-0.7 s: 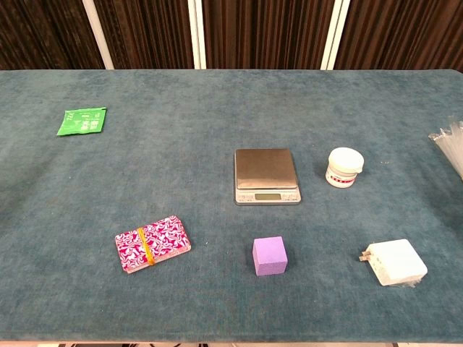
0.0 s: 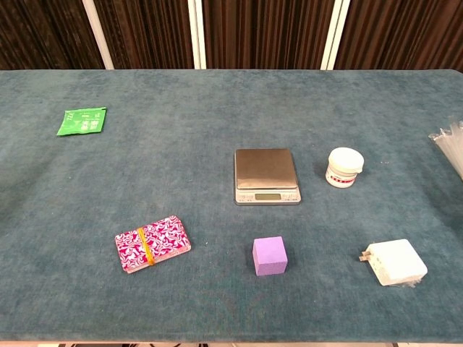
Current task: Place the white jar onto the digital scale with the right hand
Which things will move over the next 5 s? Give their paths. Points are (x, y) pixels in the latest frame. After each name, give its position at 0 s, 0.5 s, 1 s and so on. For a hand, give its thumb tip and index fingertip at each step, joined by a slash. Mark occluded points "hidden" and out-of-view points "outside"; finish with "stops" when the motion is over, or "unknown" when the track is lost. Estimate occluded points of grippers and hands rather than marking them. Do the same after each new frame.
white jar: (344, 167) (344, 167) (344, 167) (344, 167) (345, 168) (346, 169) (347, 170) (339, 162) (307, 149) (272, 149) (261, 153)
right robot hand: outside outside (388, 158)/(341, 102) (369, 167)/(325, 114) (349, 178)/(309, 129) (347, 181)/(312, 139) (345, 181)/(316, 149) (336, 171)/(313, 149) (304, 158)/(283, 139) (268, 159)/(249, 140) (262, 164)/(235, 136)

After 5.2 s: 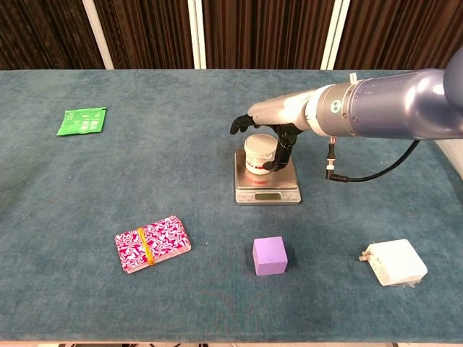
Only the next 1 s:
right robot hand: (265, 166)/(232, 132) (343, 134)/(305, 87) outside

